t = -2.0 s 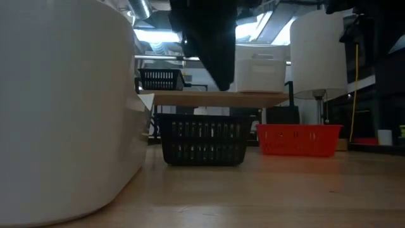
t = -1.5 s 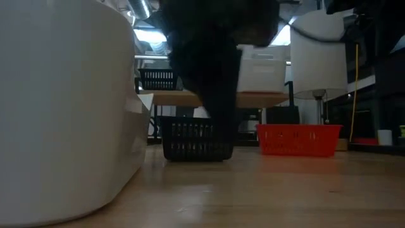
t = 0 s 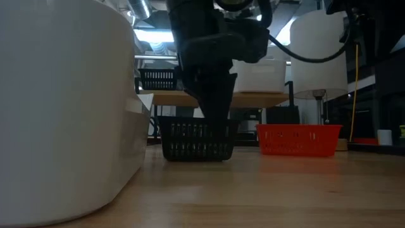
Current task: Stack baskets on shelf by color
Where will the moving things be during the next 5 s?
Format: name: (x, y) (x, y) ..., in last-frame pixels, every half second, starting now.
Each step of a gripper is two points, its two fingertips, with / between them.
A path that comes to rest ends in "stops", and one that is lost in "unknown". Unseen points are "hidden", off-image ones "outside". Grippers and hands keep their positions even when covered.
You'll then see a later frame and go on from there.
black slotted basket: (198, 138) (224, 65) hidden (165, 30) (163, 57) (165, 62) (166, 65) (165, 71) stops
left gripper: (218, 141)/(215, 139) (241, 52)/(237, 52) outside (171, 20)/(168, 20) (169, 52)/(166, 52) (173, 59)/(170, 58) (168, 56)/(165, 55) (156, 52)/(154, 50) (152, 54)/(149, 52) (149, 58)/(146, 56) (152, 61)/(148, 59)
right gripper: (380, 61)/(373, 60) (380, 61)/(373, 60) (380, 61)/(373, 60) (379, 61)/(373, 60) (378, 61)/(372, 60) (378, 61)/(371, 60) (379, 61)/(373, 60) (382, 62)/(375, 61) (379, 82)/(370, 79) (374, 107)/(363, 102) (298, 99)/(287, 100)

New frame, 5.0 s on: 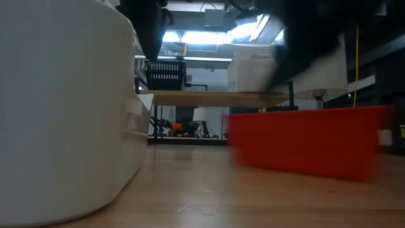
black slotted basket: hidden hidden hidden hidden hidden hidden (375, 147) (349, 147) (327, 148) stops
red slotted basket: (308, 142) (244, 140) (240, 139) (240, 139) (240, 139) (240, 139) (240, 139) (218, 139) (200, 139) stops
left gripper: (154, 61)/(150, 59) (157, 60)/(154, 59) (161, 60)/(158, 58) (164, 59)/(161, 58) (165, 59)/(161, 57) (161, 59)/(158, 58) (157, 60)/(154, 59) (160, 60)/(156, 59) (164, 59)/(160, 58) (169, 54)/(165, 53) (173, 49)/(170, 48)
right gripper: (273, 90)/(263, 92) outside outside outside outside outside outside outside outside outside (356, 79)/(349, 81)

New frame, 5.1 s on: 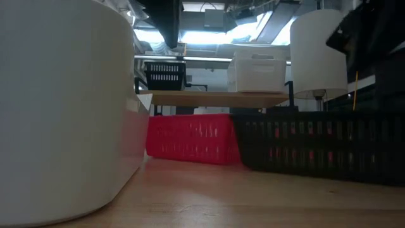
black slotted basket: (327, 148) (323, 148) (318, 147) (317, 146) (318, 146) (318, 146) (318, 146) (312, 146) (305, 147) stops
left gripper: (174, 48)/(170, 47) (176, 47)/(172, 46) (179, 46)/(175, 45) outside outside outside outside outside outside (217, 34)/(212, 32) (215, 35)/(210, 33)
right gripper: (356, 79)/(349, 81) (370, 124)/(362, 121) (398, 149)/(388, 143) (403, 142)/(394, 136) (404, 125)/(395, 120) outside (259, 64)/(251, 60) (248, 98)/(238, 93) (234, 140)/(222, 134) outside outside

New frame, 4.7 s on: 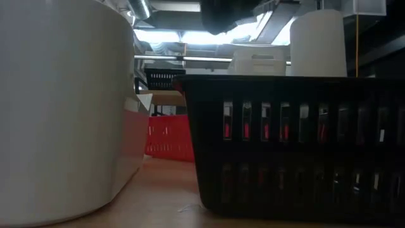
black slotted basket: (304, 147) (304, 147) (304, 147) (304, 147) (291, 147) hidden hidden hidden (173, 11) (170, 42) (167, 63)
white plastic bin: (70, 113) (70, 113) (70, 113) (70, 113) (73, 115) (78, 115) (82, 115) stops
left gripper: (217, 34)/(212, 32) (213, 36)/(208, 34) (309, 46)/(189, 42) (278, 104)/(181, 67) (253, 161)/(231, 149) outside outside outside outside (169, 36)/(166, 36) (166, 59)/(162, 59)
right gripper: outside outside outside outside outside outside outside outside outside (365, 37)/(360, 33) (333, 65)/(328, 61)

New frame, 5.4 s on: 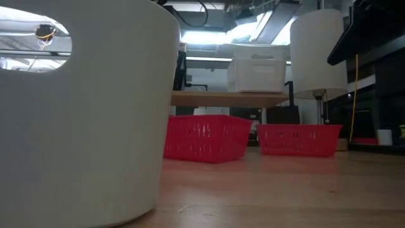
black slotted basket: (166, 65) (166, 68) (166, 74) stops
red slotted basket: (299, 140) (299, 140) (299, 140) (299, 140) (299, 140) (305, 140) (317, 141) (322, 141) (322, 141) (299, 104) (242, 30)
left gripper: (165, 60)/(161, 60) (161, 56)/(157, 54) (161, 60)/(157, 58) (160, 56)/(156, 55) (158, 47)/(154, 46) outside outside outside outside outside (91, 89)/(85, 87)
right gripper: (333, 65)/(328, 61) (342, 72)/(337, 67) (347, 74)/(342, 70) (350, 79)/(345, 74) (337, 90)/(331, 86) (315, 112)/(309, 109) (329, 132)/(317, 128) (371, 138)/(350, 131) (374, 144)/(360, 137) (332, 107)/(329, 102) (289, 46)/(286, 41)

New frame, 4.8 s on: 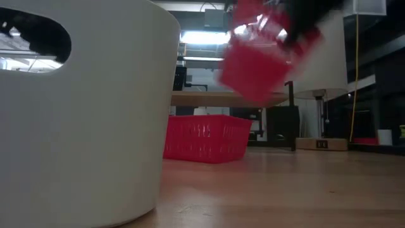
red slotted basket: (269, 49) (202, 1) (203, 44) (204, 67) (207, 69) (204, 78) stops
left gripper: (95, 85)/(89, 84) (85, 95)/(79, 93) stops
right gripper: (289, 46)/(286, 41) outside (209, 61)/(208, 59) (210, 68)/(208, 66) (213, 71)/(211, 68) (210, 74)/(208, 70) outside outside outside outside outside

